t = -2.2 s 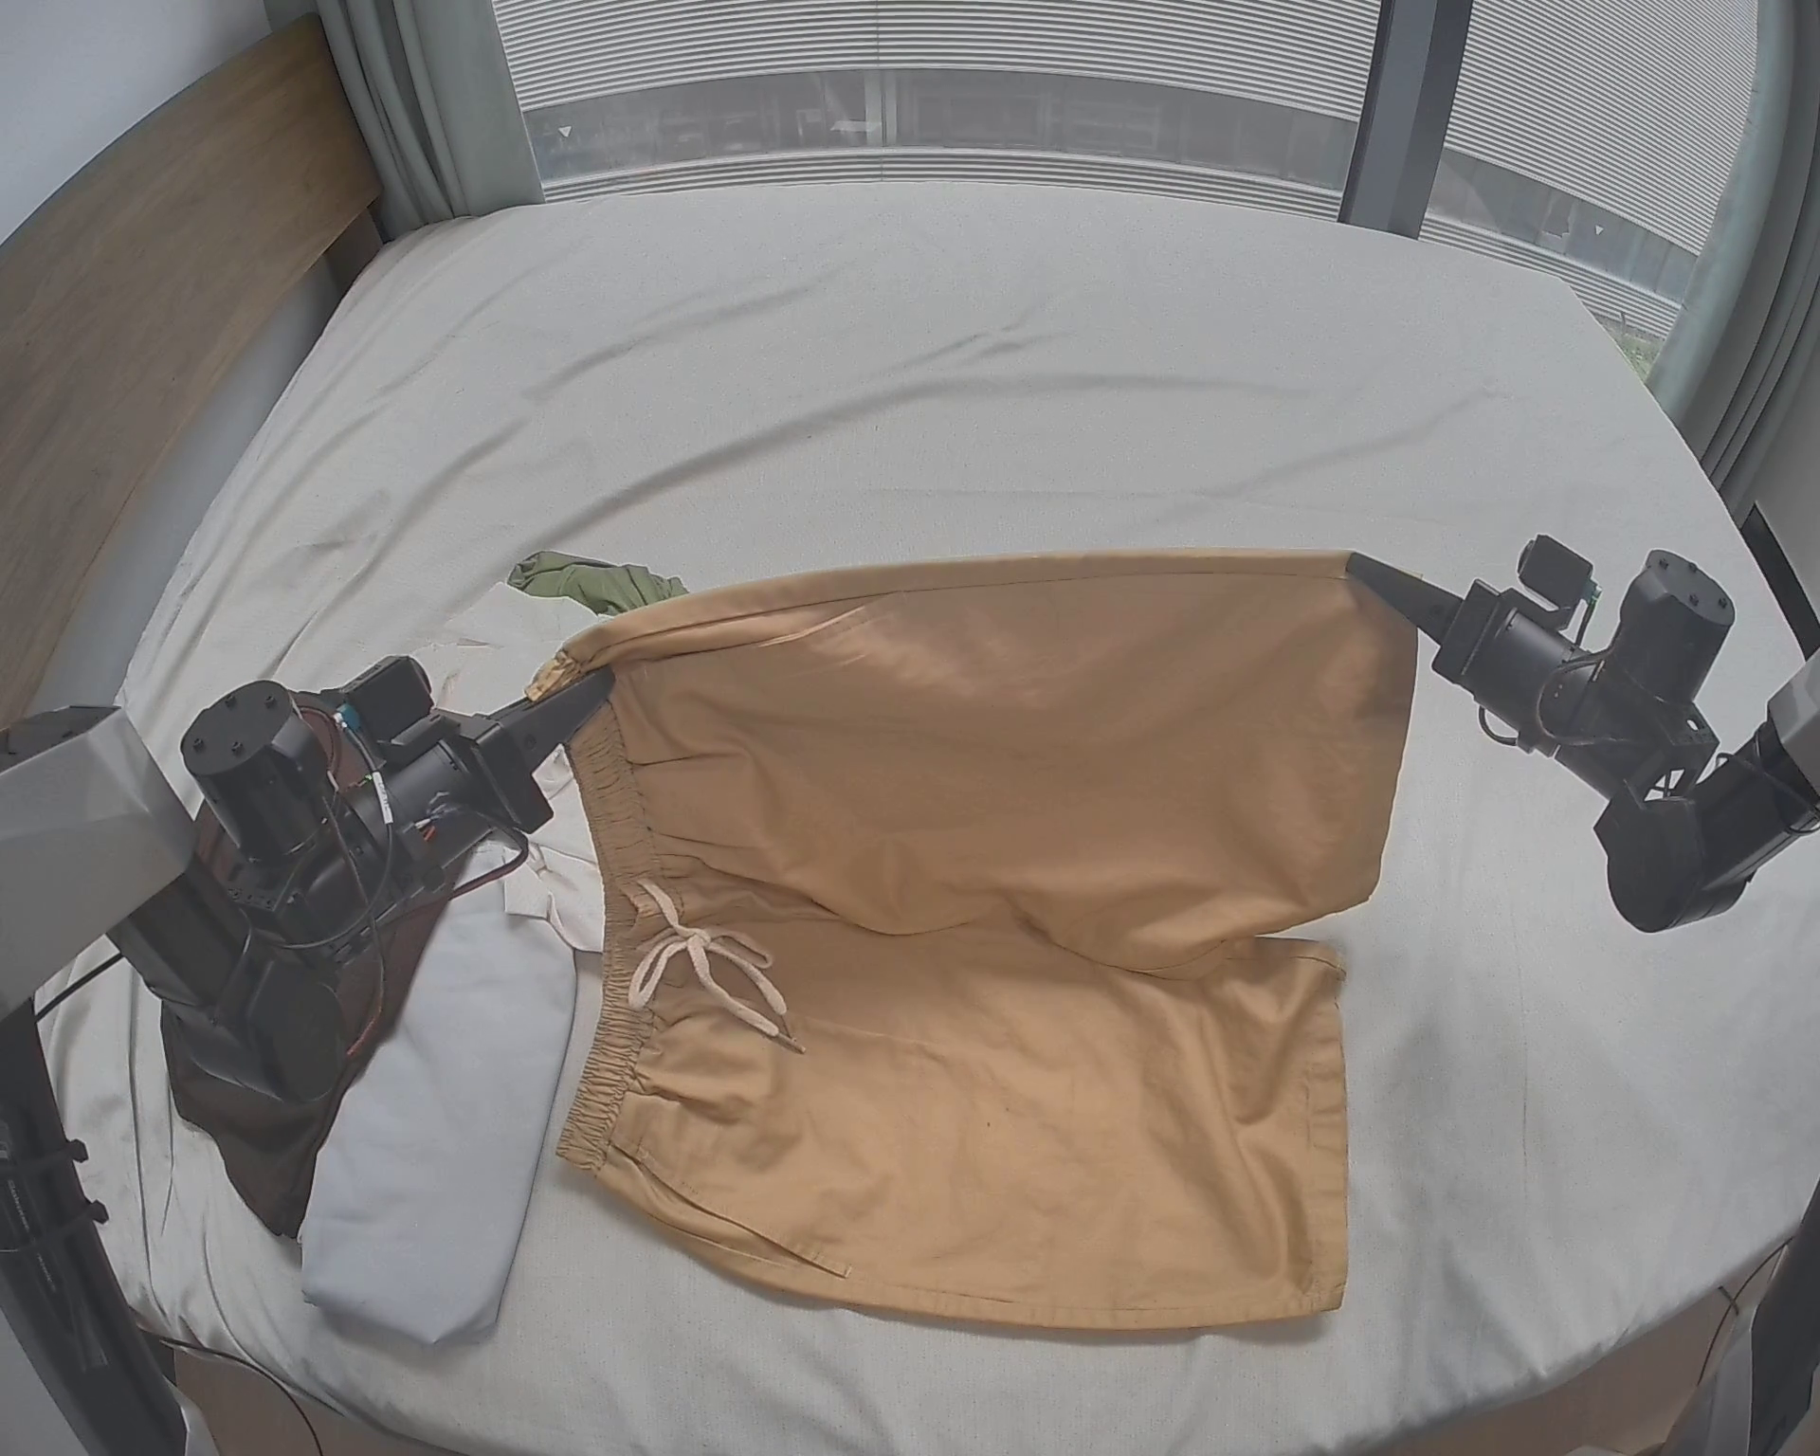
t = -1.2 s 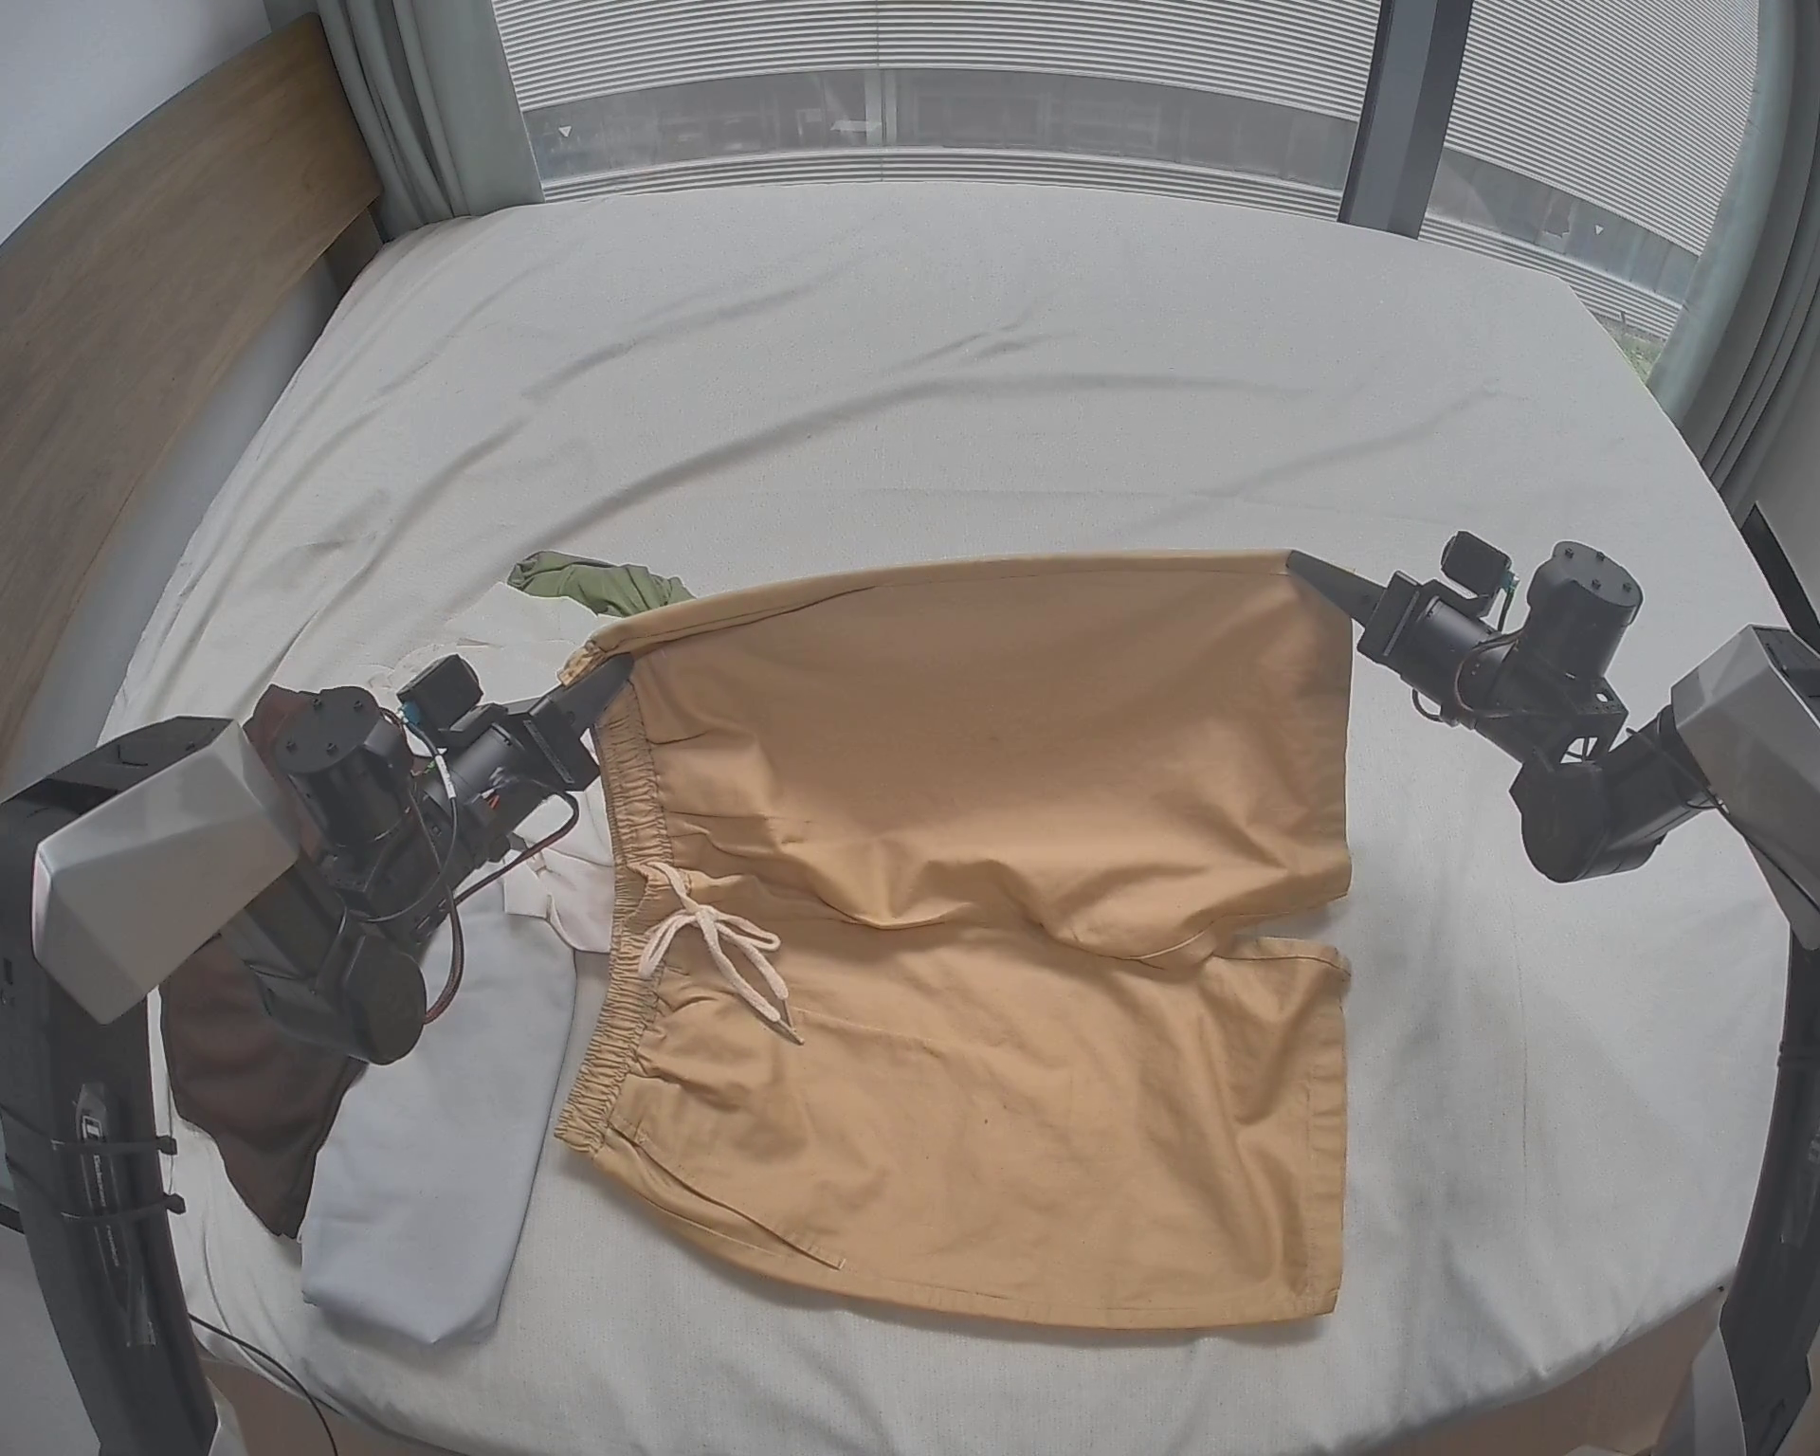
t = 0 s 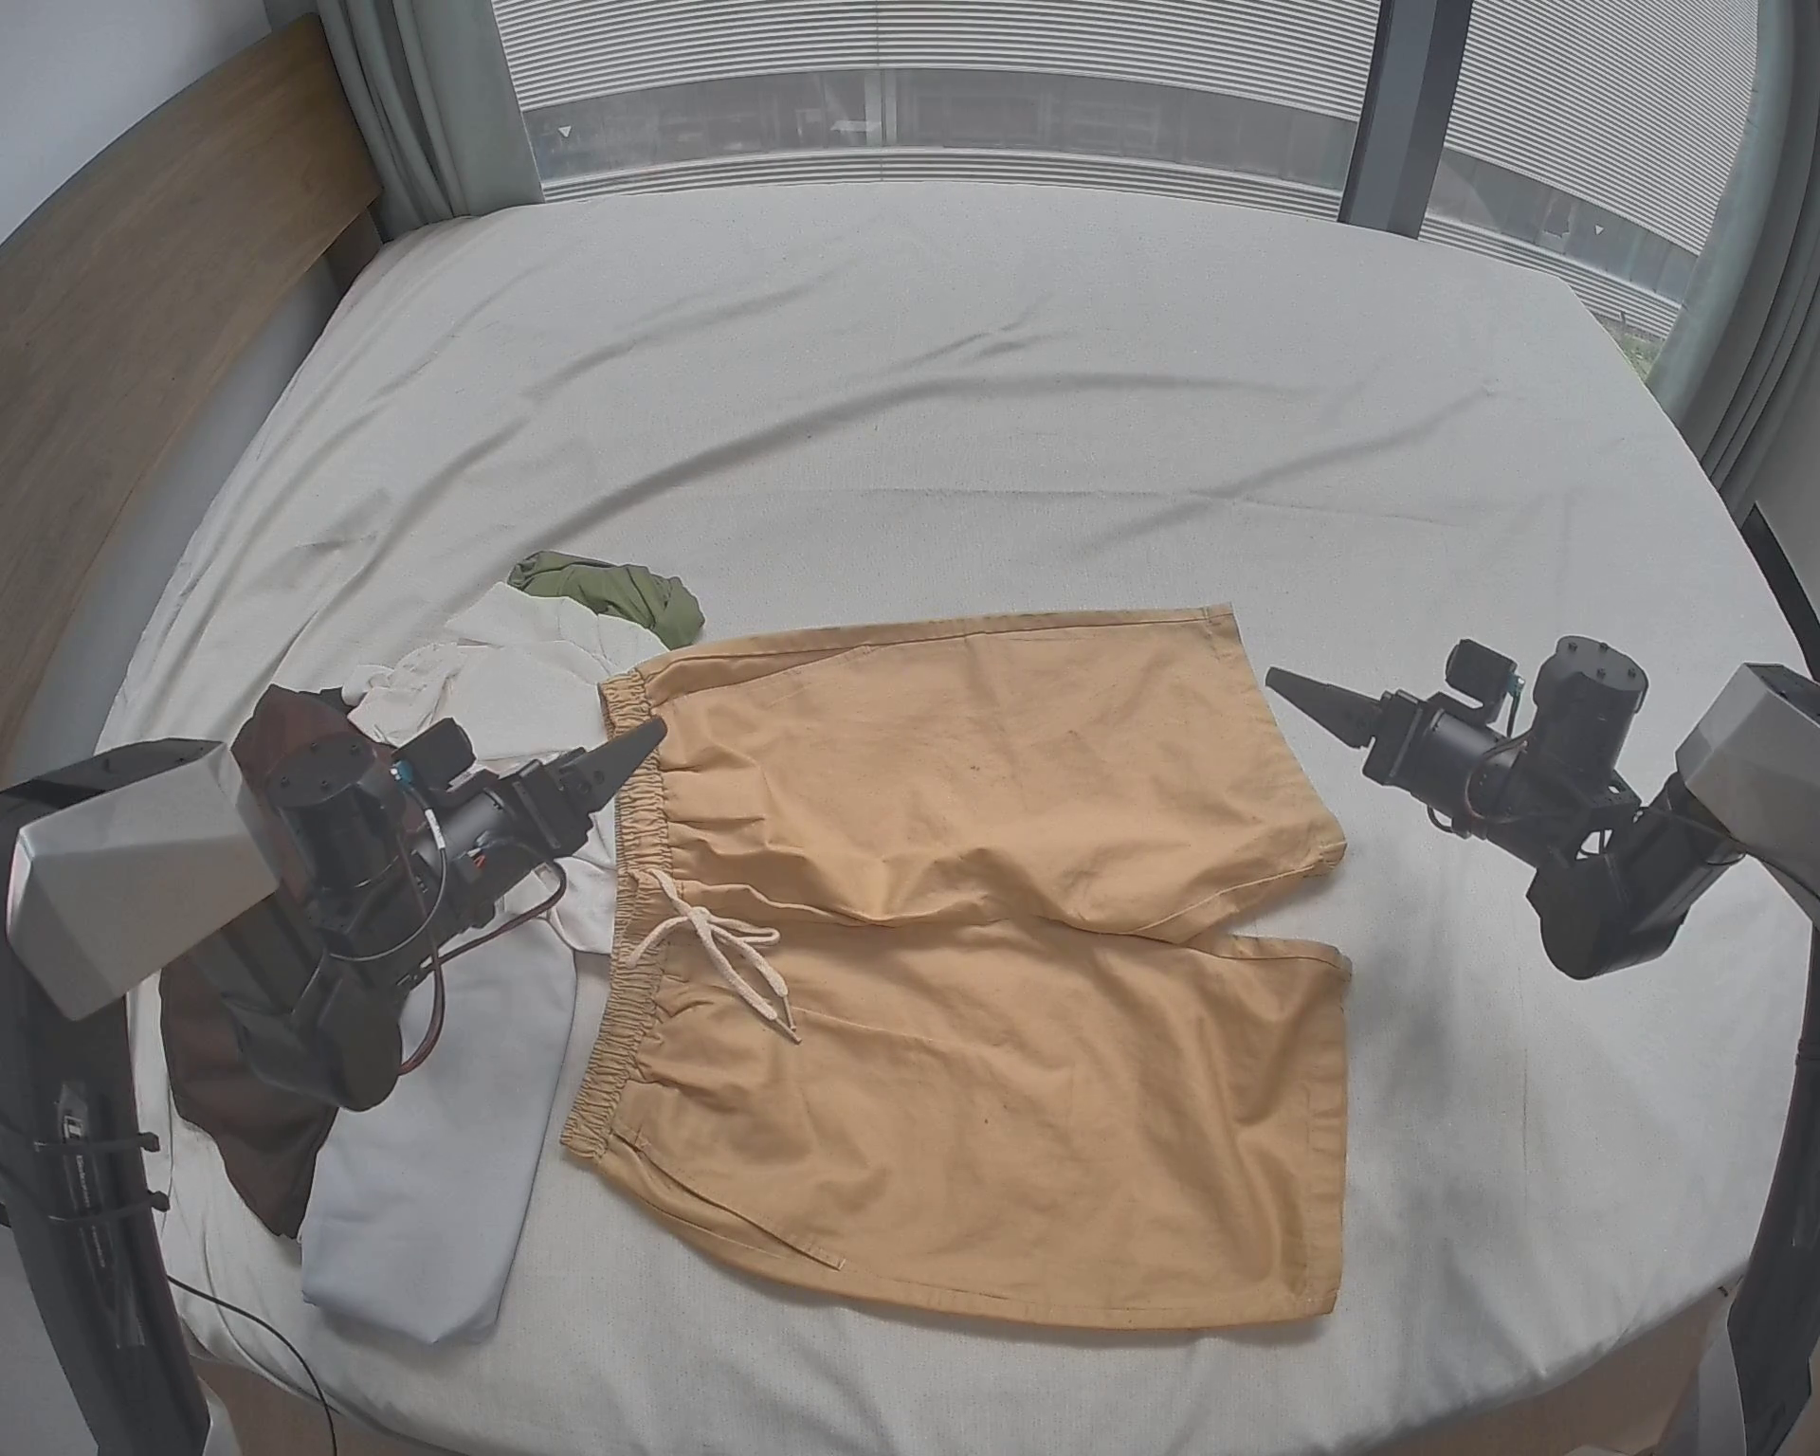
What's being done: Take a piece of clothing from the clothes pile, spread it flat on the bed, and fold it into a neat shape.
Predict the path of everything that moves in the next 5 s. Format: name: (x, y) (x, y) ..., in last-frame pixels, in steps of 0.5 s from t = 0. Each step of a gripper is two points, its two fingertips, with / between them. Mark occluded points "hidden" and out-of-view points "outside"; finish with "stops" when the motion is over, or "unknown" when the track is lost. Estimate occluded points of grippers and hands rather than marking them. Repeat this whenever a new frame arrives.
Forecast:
robot's left gripper: (575, 766)/(649, 740) (505, 854)/(571, 853) (501, 931)/(579, 959) (534, 1006)/(614, 1037) (546, 1056)/(625, 1082) (556, 1099)/(635, 1122) (565, 1132)/(644, 1151) (582, 1132)/(643, 1145) (604, 1129)/(610, 1130) stops
robot's right gripper: (1280, 685)/(1336, 698) (1321, 823)/(1385, 815) (1328, 852)/(1393, 834) (1319, 864)/(1385, 845) (1301, 885)/(1367, 863) (1298, 899)/(1366, 875) (1297, 901)/(1365, 877) (1295, 902)/(1363, 878) (1295, 933)/(1364, 906) (1313, 1098)/(1386, 1056) (1307, 1223)/(1380, 1179)

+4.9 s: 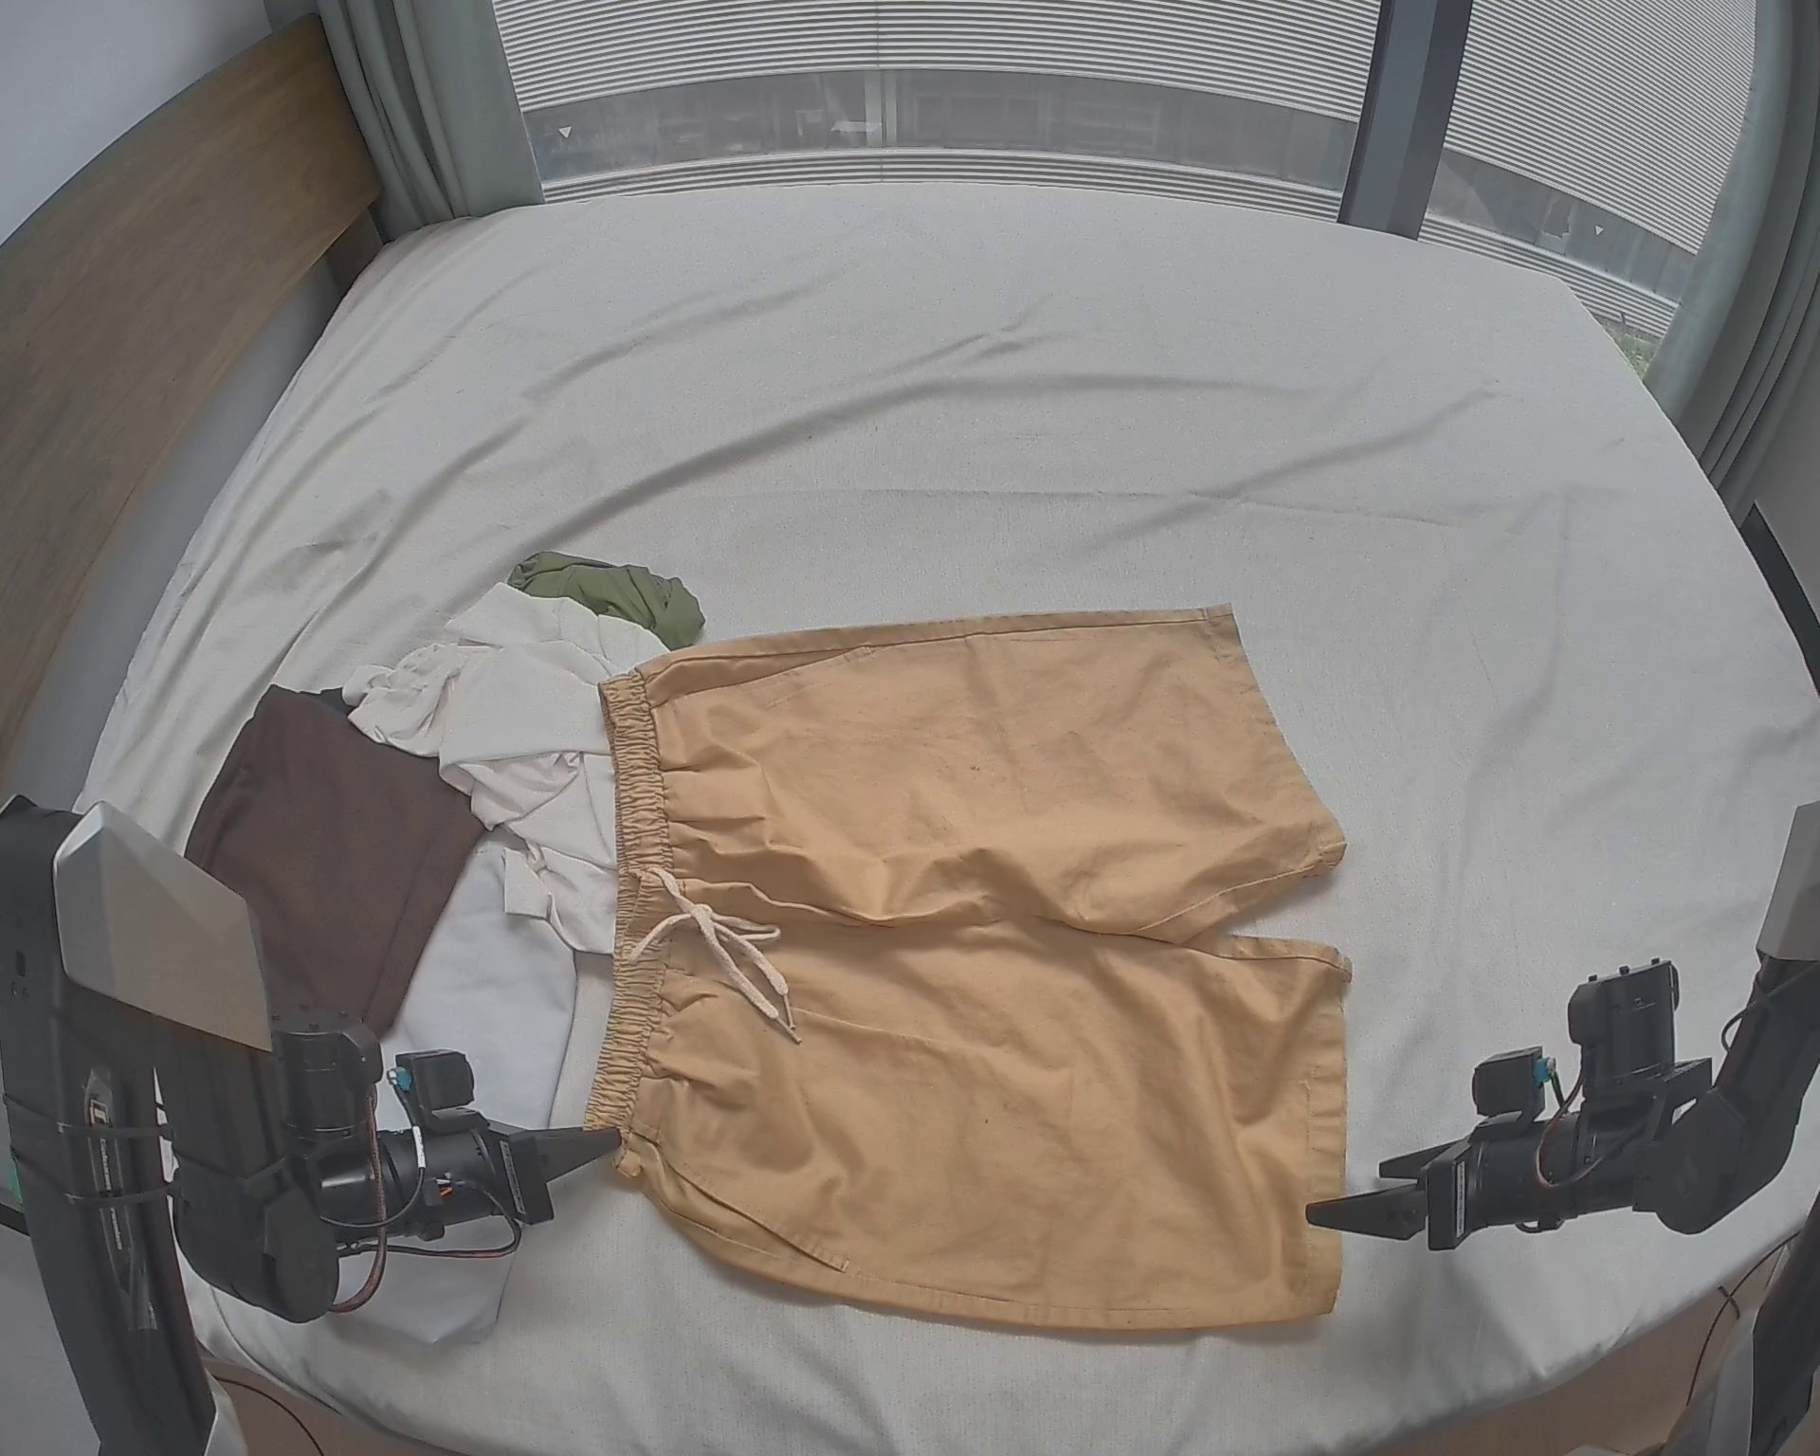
tan drawstring shorts: (970, 961) (970, 961) (970, 961) (970, 961) (971, 965) (975, 976) (979, 985) (981, 989) (977, 979) (968, 940) (971, 901)
robot's left gripper: (611, 1135)/(617, 1137) (612, 1135)/(617, 1136) (611, 1135)/(617, 1136) (612, 1135)/(617, 1136) (610, 1156)/(616, 1157) (610, 1202)/(616, 1204) (613, 1194)/(617, 1196) (602, 1225)/(607, 1228) (615, 1178)/(620, 1180) (632, 1094)/(637, 1096) (630, 1024)/(634, 1025)
robot's right gripper: (1311, 1210)/(1383, 1167) (1285, 1284)/(1358, 1236) (1266, 1308)/(1339, 1261) (1303, 1288)/(1307, 1285) (1306, 1295)/(1310, 1292) (1314, 1310)/(1318, 1308) (1330, 1251)/(1334, 1248) (1340, 1285)/(1344, 1282) (1330, 1213)/(1333, 1210) (1341, 1059)/(1344, 1057) (1351, 939)/(1355, 938)

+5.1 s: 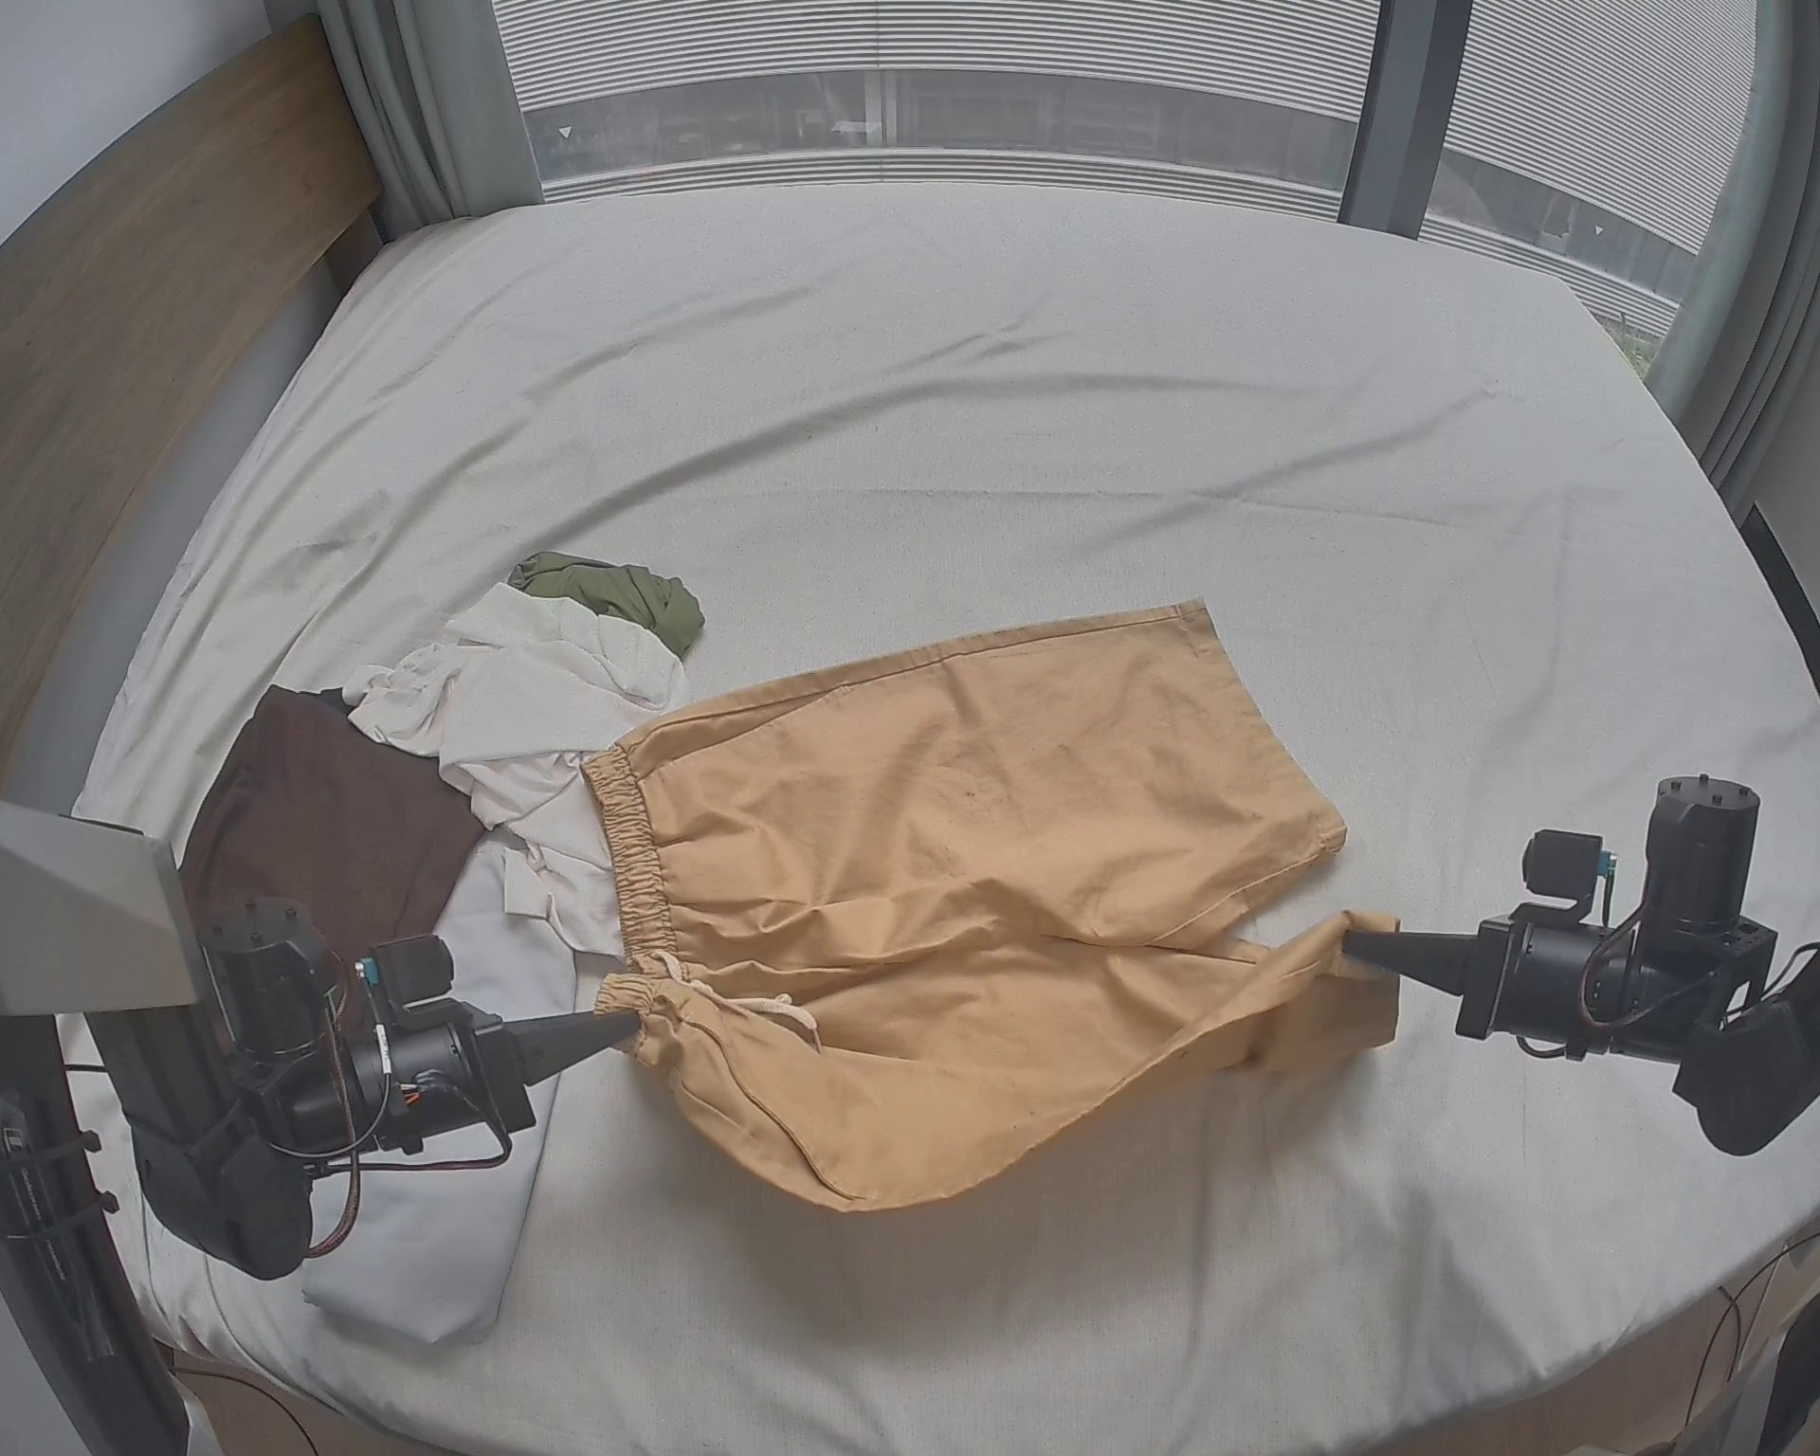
tan drawstring shorts: (973, 893) (1001, 862) (1004, 845) (1007, 825) (1004, 816) (1001, 806) (997, 798) (991, 797) (987, 798) stops
robot's left gripper: (628, 1014)/(632, 1015) (603, 939)/(607, 939) (598, 902)/(603, 902) (605, 874)/(611, 873) (599, 848)/(605, 846) (592, 829)/(598, 827) (584, 812)/(590, 809) (593, 823)/(598, 821) (595, 815)/(601, 812) (592, 808)/(601, 803) (560, 815)/(636, 772)
robot's right gripper: (1351, 927)/(1355, 927) (1356, 851)/(1359, 851) (1351, 762)/(1355, 763) (1350, 671)/(1353, 672) (1334, 636)/(1337, 637) (1315, 600)/(1319, 601) (1282, 573)/(1286, 575) (1256, 571)/(1259, 573) (1246, 579)/(1250, 581) (1245, 574)/(1249, 576) (1208, 547)/(1281, 574)

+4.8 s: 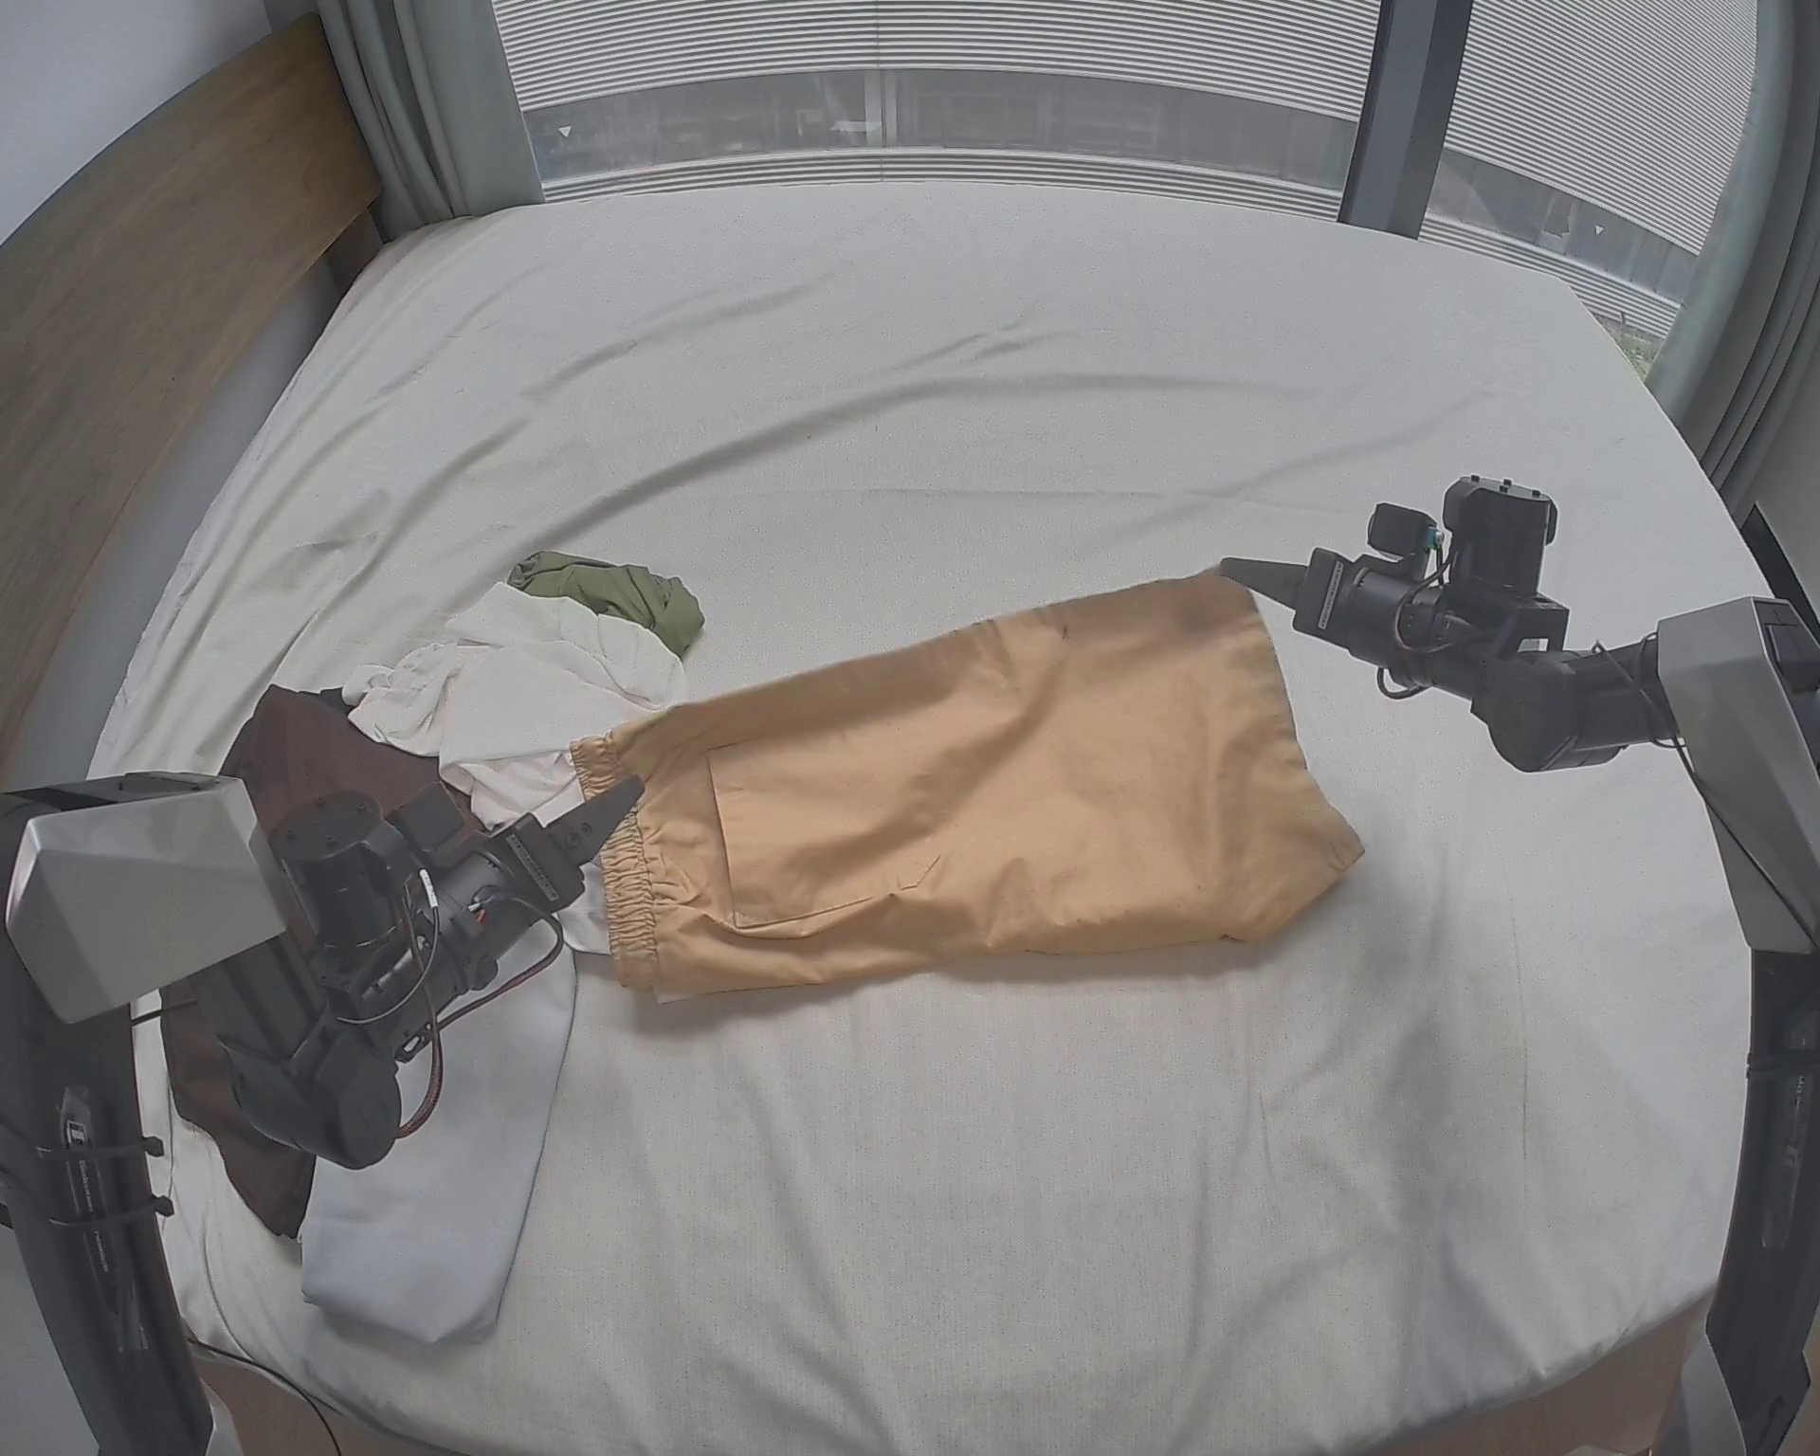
tan drawstring shorts: (981, 796) (967, 808) (967, 808) (967, 808) (967, 808) (967, 808) (967, 808) (967, 808) (967, 809) (971, 815) (986, 838)
robot's left gripper: (564, 822)/(638, 781) (558, 803)/(635, 759) (573, 799)/(652, 759) (583, 824)/(680, 825) (586, 839)/(689, 852) (590, 846)/(692, 858) (593, 852)/(695, 865) stops
robot's right gripper: (1222, 555)/(1272, 575) (1214, 580)/(1287, 609) (1270, 647)/(1332, 671) (1286, 738)/(1342, 766) (1259, 817)/(1322, 840) (1234, 878)/(1299, 900) (1209, 882)/(1278, 903) (1170, 862)/(1243, 880) (1117, 857)/(1191, 872) (1148, 877)/(1154, 878) (1157, 927)/(1164, 927)

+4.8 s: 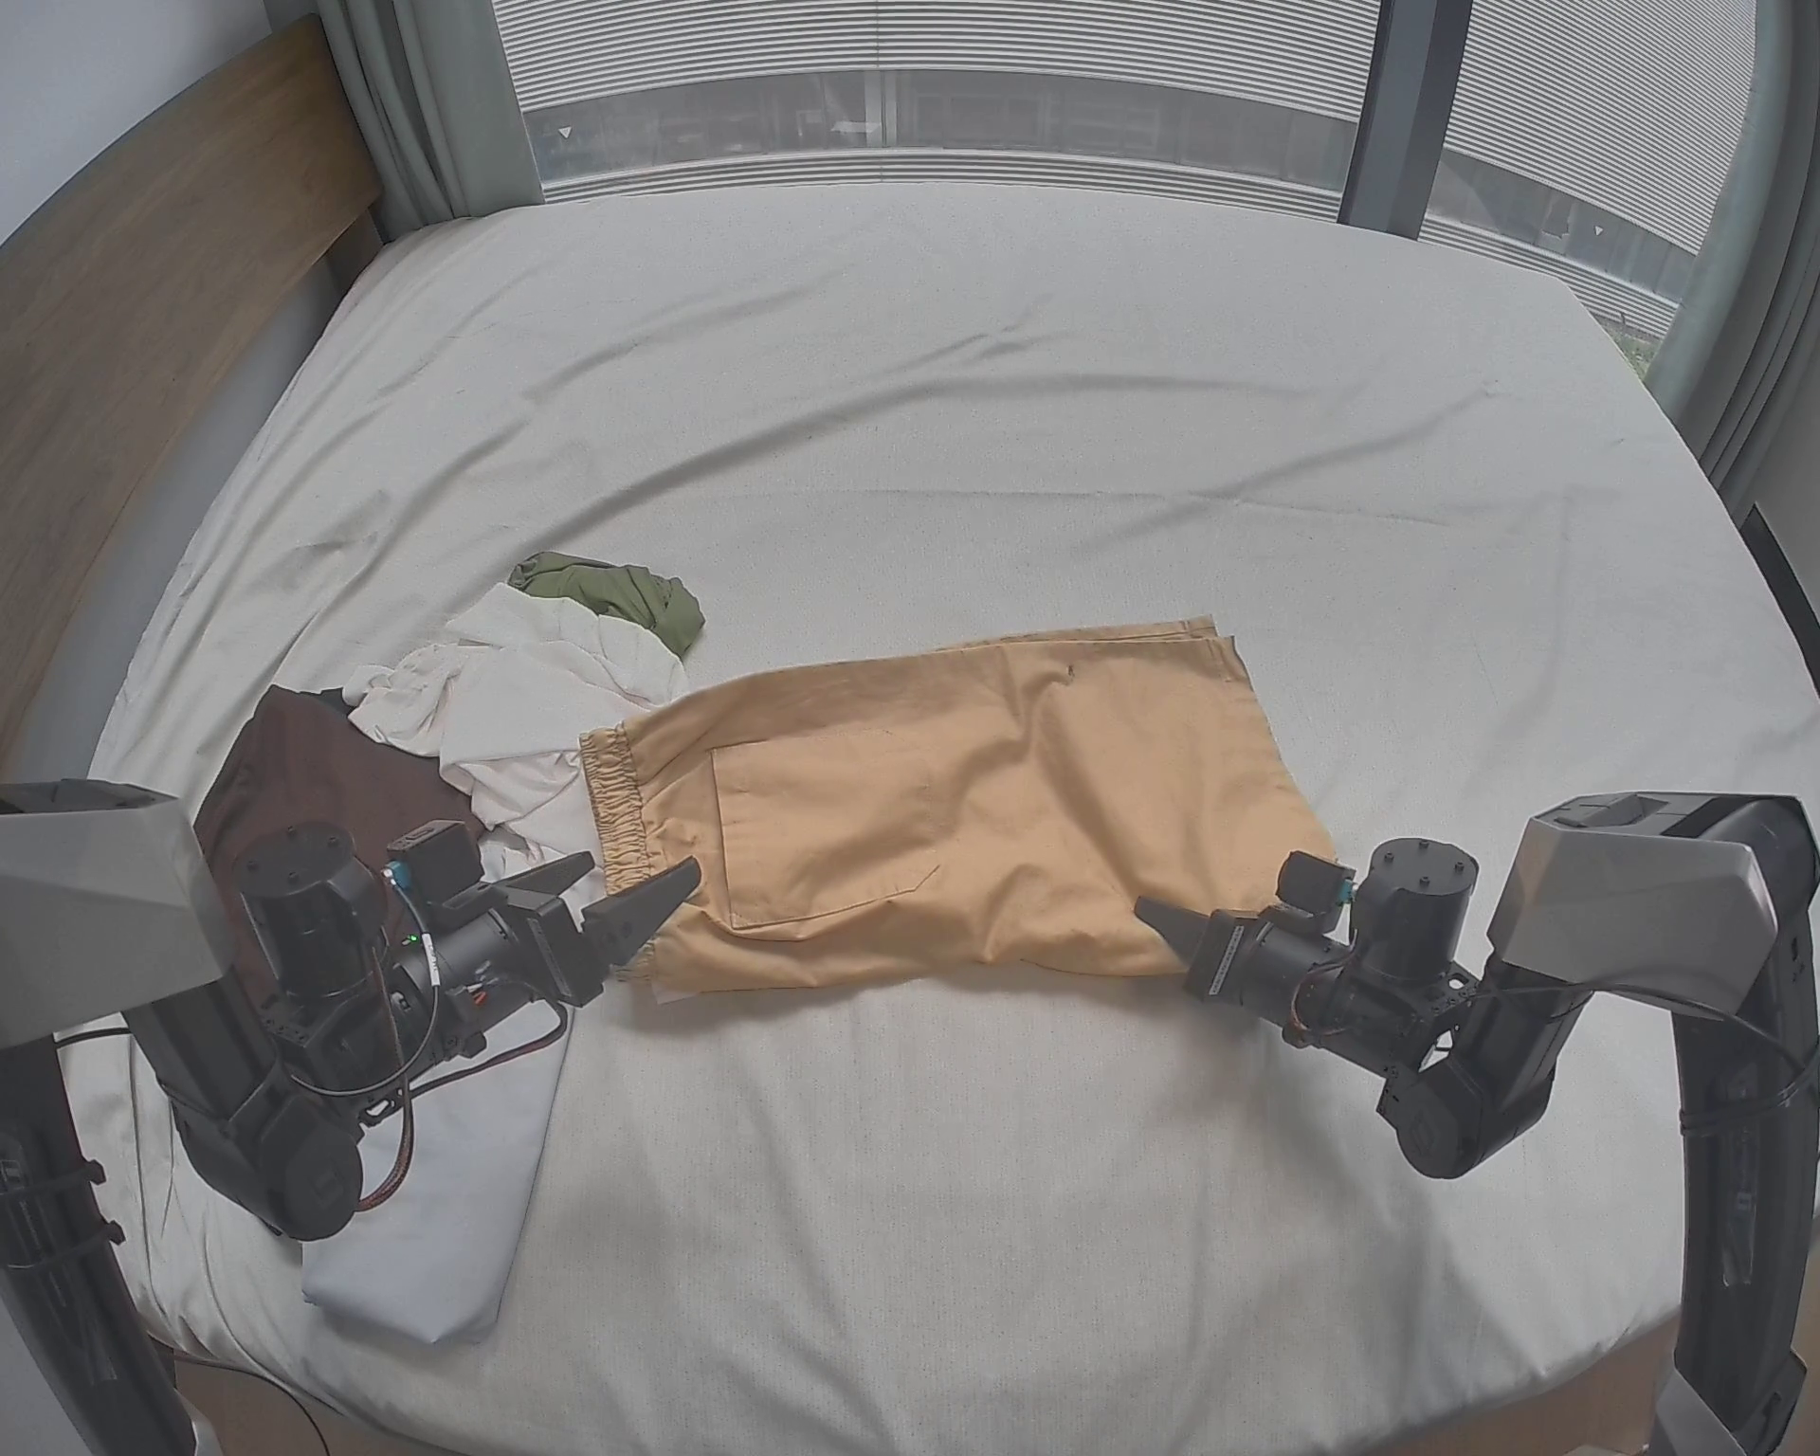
tan drawstring shorts: (973, 819) (1007, 867) (1061, 963) (1096, 1031) stops
robot's left gripper: (590, 858)/(691, 869) (591, 865)/(690, 871) (594, 873)/(694, 879) (599, 883)/(698, 890) (602, 884)/(702, 892) (605, 884)/(705, 892) (607, 890)/(707, 899) (628, 926)/(725, 928) (673, 1015)/(769, 1016) (739, 1046)/(832, 1035) (765, 1040)/(848, 1009)
robot's right gripper: (1145, 901)/(1151, 902) (1190, 969)/(1197, 969) (1250, 1102)/(1258, 1100) (1285, 1175)/(1292, 1173) (1241, 1203)/(1332, 1167) (1224, 1197)/(1314, 1139) (1288, 1197)/(1373, 1128) (1250, 997)/(1336, 946) (1214, 924)/(1293, 888) stops

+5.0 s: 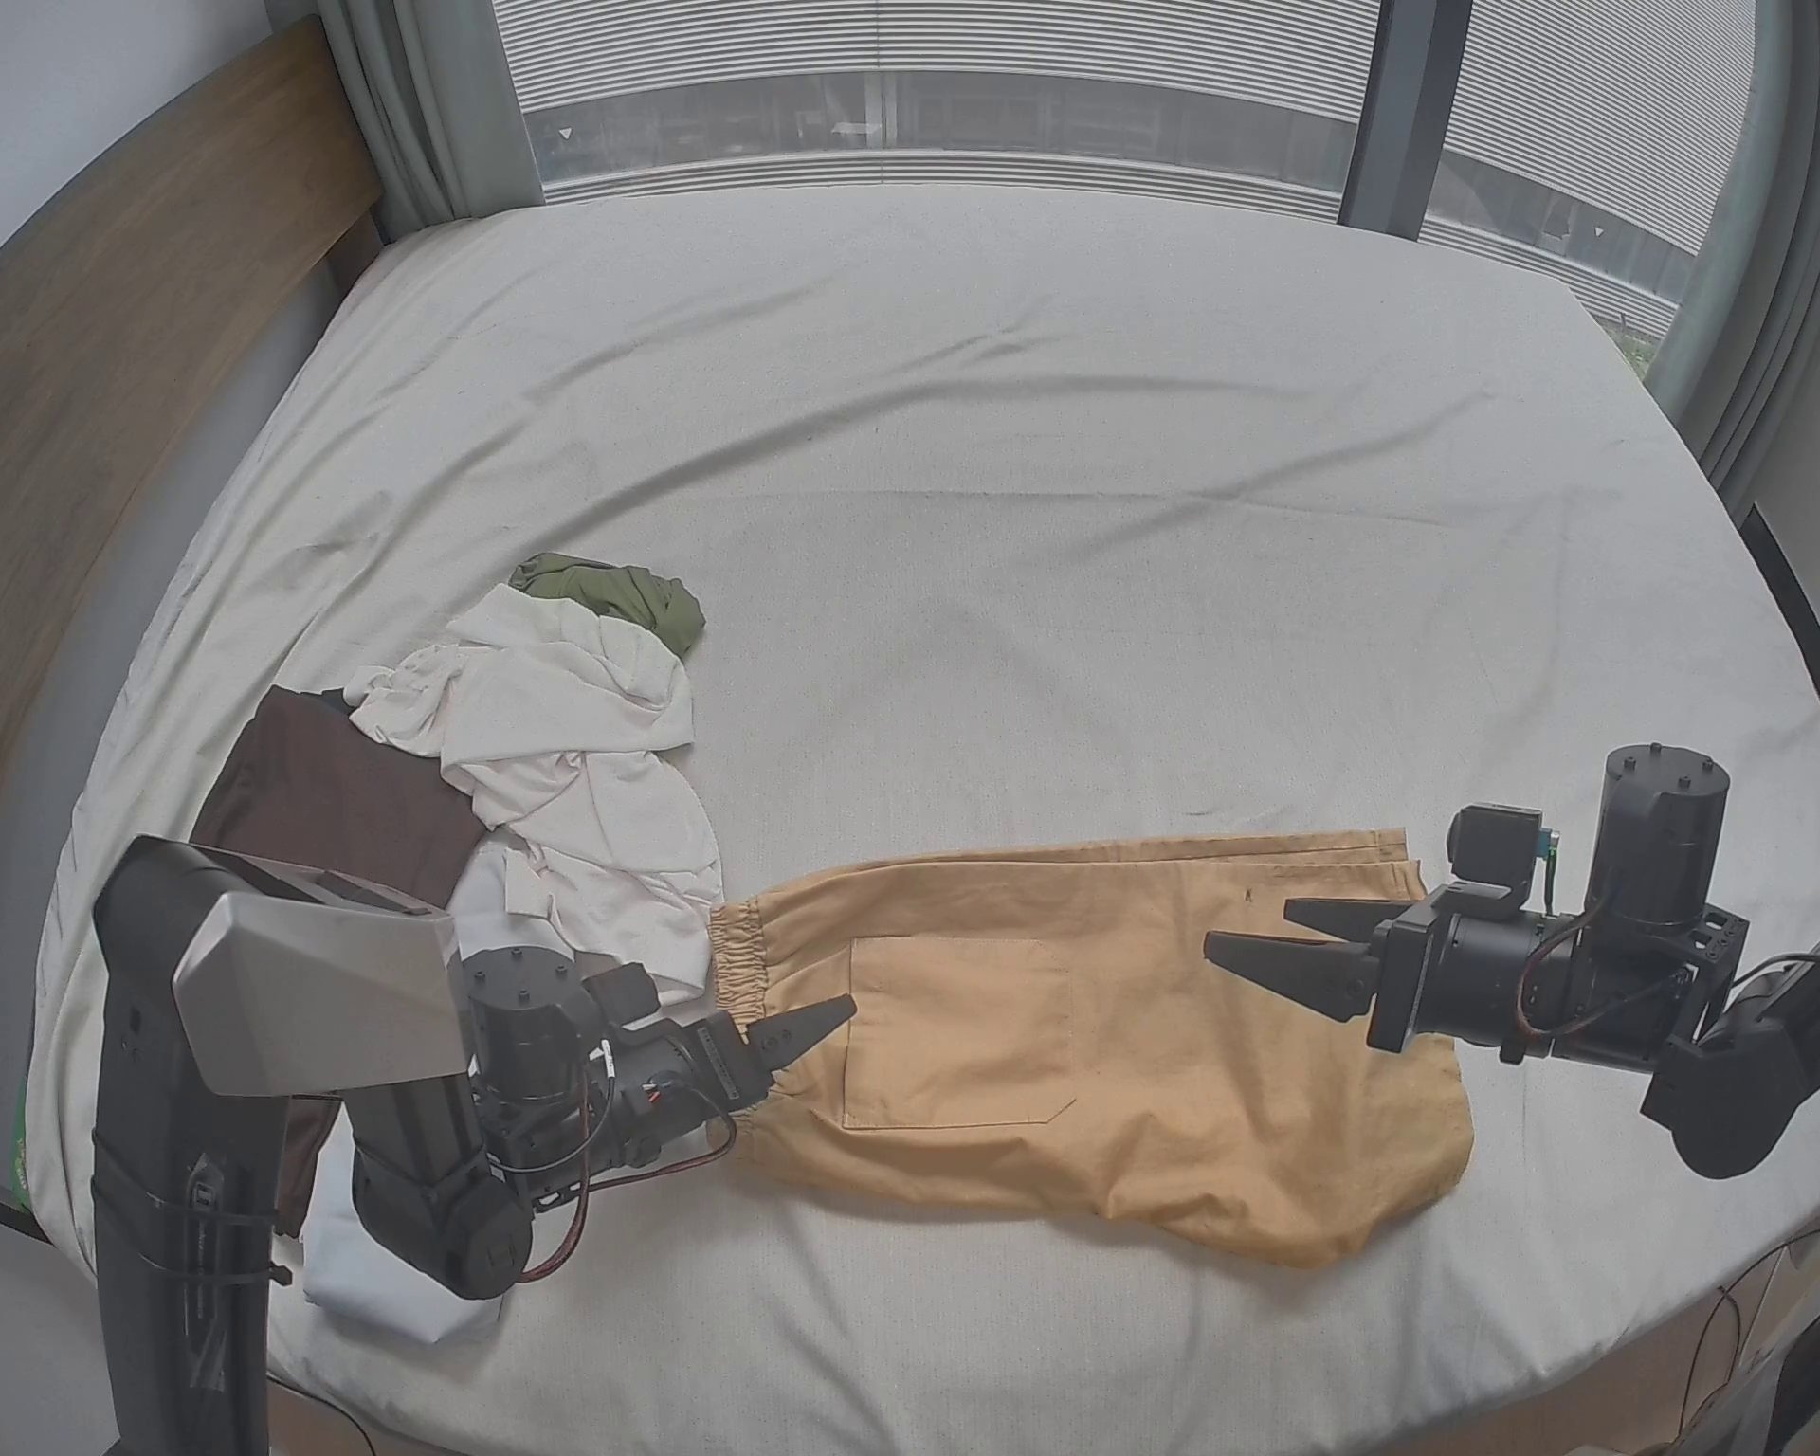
tan drawstring shorts: (1101, 1038) (1082, 1033) (1059, 1029) (1024, 1028) (989, 1027) (970, 1026) (1012, 1024) (1055, 1018) (1097, 1017) (1131, 1025) (1147, 1029)
robot's left gripper: (765, 1040)/(848, 1009) (788, 1011)/(798, 1007) (725, 976)/(737, 971) (668, 973)/(678, 968) (627, 966)/(637, 961) (637, 957)/(647, 952) (757, 912)/(768, 908) (881, 894)/(893, 890) (1017, 921)/(1030, 917) (1112, 933)/(1127, 929) (1180, 958)/(1196, 954)
robot's right gripper: (1211, 933)/(1291, 898) (1205, 946)/(1285, 910) (1171, 954)/(1252, 911) (1152, 990)/(1235, 946) (1151, 992)/(1234, 948) (1141, 999)/(1225, 953) (1141, 997)/(1224, 951) (1144, 989)/(1228, 944) (1157, 940)/(1238, 903) (1174, 888)/(1253, 862) (1218, 818)/(1295, 803)

